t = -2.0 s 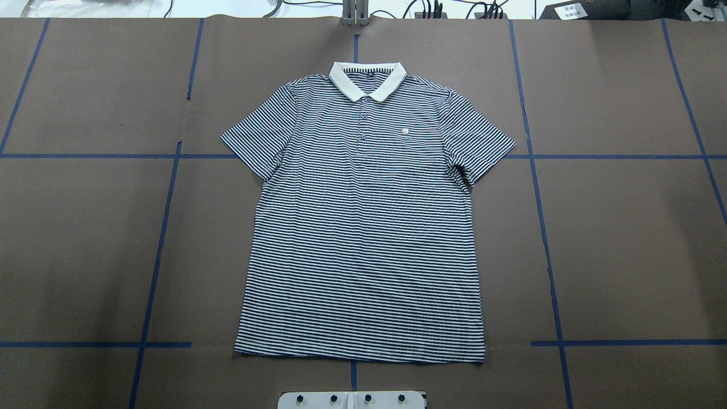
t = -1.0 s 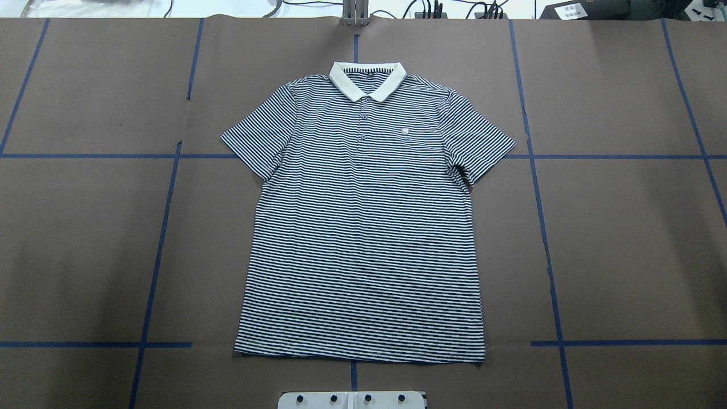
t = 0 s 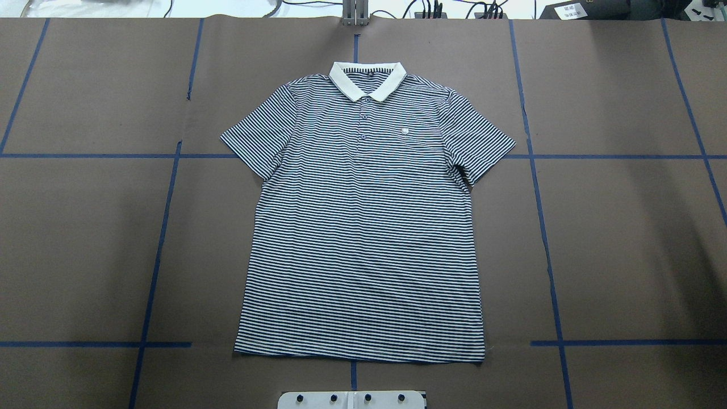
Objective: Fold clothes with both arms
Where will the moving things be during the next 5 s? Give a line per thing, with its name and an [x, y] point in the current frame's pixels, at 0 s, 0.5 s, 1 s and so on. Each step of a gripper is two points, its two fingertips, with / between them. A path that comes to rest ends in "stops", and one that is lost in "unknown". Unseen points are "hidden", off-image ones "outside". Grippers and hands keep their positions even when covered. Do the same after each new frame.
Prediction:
robot's right gripper: [705, 84]/outside [563, 81]/[599, 83] [512, 116]/[534, 116] [501, 137]/[523, 137] [502, 140]/[523, 140] [501, 140]/[522, 140] [501, 140]/[520, 140] [501, 142]/[517, 142] [505, 140]/[506, 140] [487, 124]/[488, 125] [434, 109]/[435, 109]

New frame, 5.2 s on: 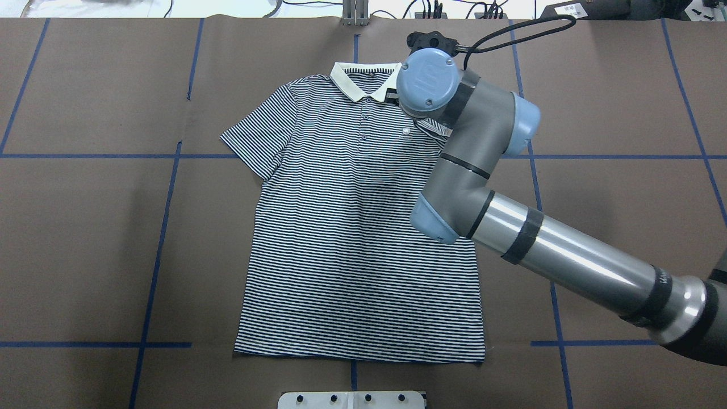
robot's left gripper: outside outside outside outside/[26, 83] [99, 74]/[123, 78] [189, 104]/[208, 104] [217, 125]/[236, 124] [217, 132]/[236, 131] [220, 134]/[238, 133] [235, 135]/[236, 135] [265, 120]/[265, 120]
robot's right gripper: [416, 108]/[418, 108] [393, 119]/[396, 119] [380, 104]/[416, 107] [452, 86]/[495, 82] [564, 88]/[604, 78] [604, 96]/[642, 83] stops

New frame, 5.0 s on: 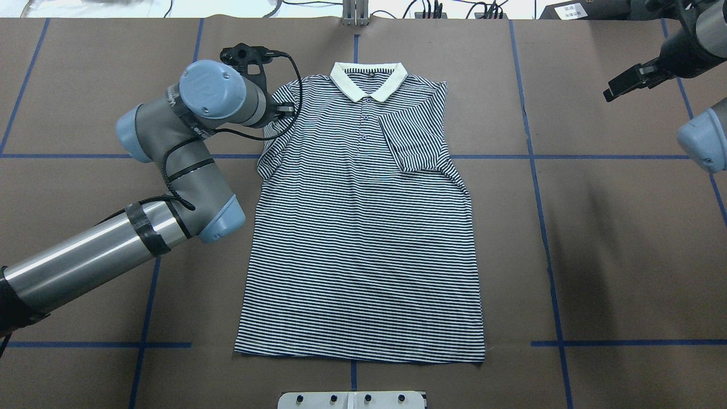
robot's left gripper: [267, 119]/[268, 119] [310, 125]/[310, 125] [323, 132]/[341, 131] [307, 138]/[347, 139] [273, 153]/[314, 157] [248, 216]/[291, 219] [228, 296]/[267, 293] [225, 324]/[254, 322] [231, 338]/[254, 337] [237, 340]/[249, 339] [240, 340]/[247, 340]
robot's right gripper: [606, 98]/[645, 85] [605, 96]/[644, 84] [602, 96]/[641, 84] [554, 114]/[596, 109] [481, 187]/[526, 189] [452, 275]/[494, 283] [455, 312]/[492, 319] [454, 316]/[492, 323] stops

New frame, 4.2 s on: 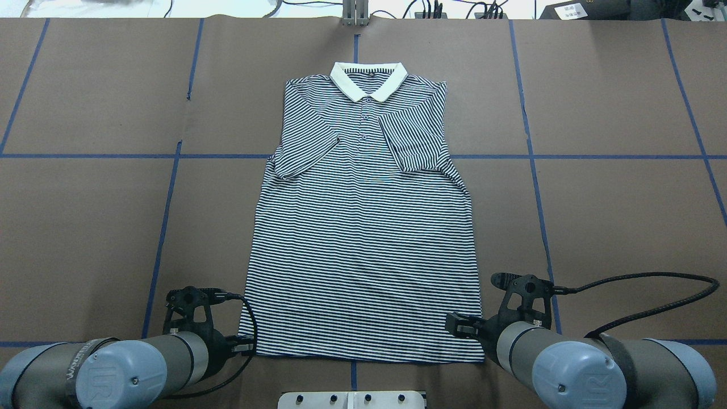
robot's left gripper: [236, 339]/[250, 339] [238, 340]/[249, 339] [244, 340]/[245, 340] [247, 340]/[247, 340] [251, 341]/[251, 341] [252, 341]/[252, 341] [252, 341]/[252, 341] [253, 341]/[254, 341] [249, 351]/[250, 351] [216, 353]/[216, 353] [224, 244]/[225, 244]
robot's right gripper: [454, 317]/[493, 324] [454, 319]/[493, 326] [453, 325]/[491, 332] [462, 337]/[487, 343] [465, 339]/[491, 345] [467, 340]/[491, 346] [468, 342]/[484, 346] [477, 343]/[477, 344] [499, 358]/[500, 358] [525, 357]/[526, 357] [508, 272]/[509, 272]

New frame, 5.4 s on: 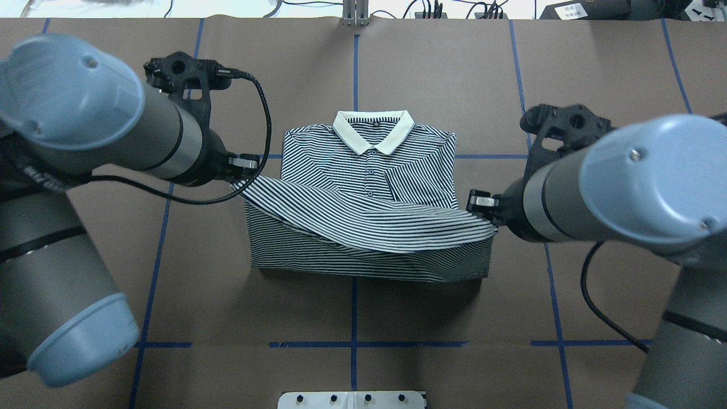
robot's left gripper: [237, 159]/[237, 159] [254, 121]/[254, 121] [262, 120]/[263, 120] [263, 133]/[263, 133] [263, 134]/[264, 134] [260, 133]/[266, 134] [230, 139]/[263, 144] [222, 194]/[263, 199] [241, 240]/[265, 240] [255, 250]/[271, 250] [256, 250]/[271, 250]
robot's right gripper: [484, 183]/[484, 184] [464, 131]/[464, 131] [455, 122]/[455, 122] [465, 118]/[465, 119] [472, 120]/[472, 120] [468, 123]/[473, 124] [468, 116]/[502, 115] [483, 117]/[525, 114] stops

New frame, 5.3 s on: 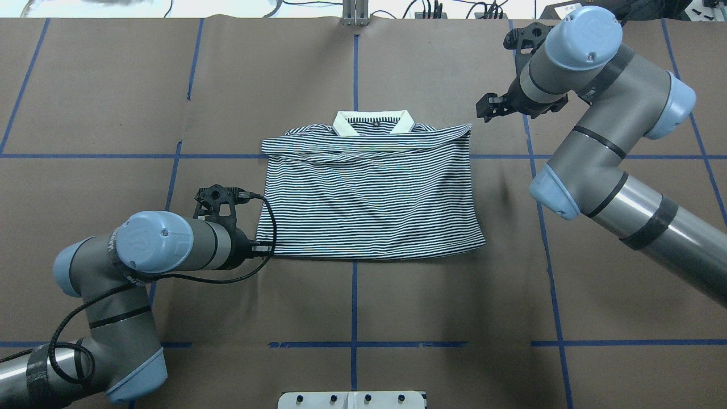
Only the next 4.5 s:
striped polo shirt: [368, 191] [353, 182] [337, 174] [318, 161] [295, 145] stops
robot's left gripper: [260, 250]/[268, 250] [258, 237]/[259, 237] [221, 178]/[222, 178] [220, 106]/[220, 106] [198, 82]/[199, 82] [170, 78]/[196, 85] [160, 79]/[196, 90] stops
robot's right gripper: [486, 118]/[529, 115] [487, 119]/[529, 115] [487, 119]/[529, 116] [487, 118]/[530, 116] [476, 123]/[519, 123] [418, 122]/[451, 130] [362, 118]/[381, 127] [361, 123]/[379, 132] [363, 126]/[383, 134] [365, 128]/[384, 136]

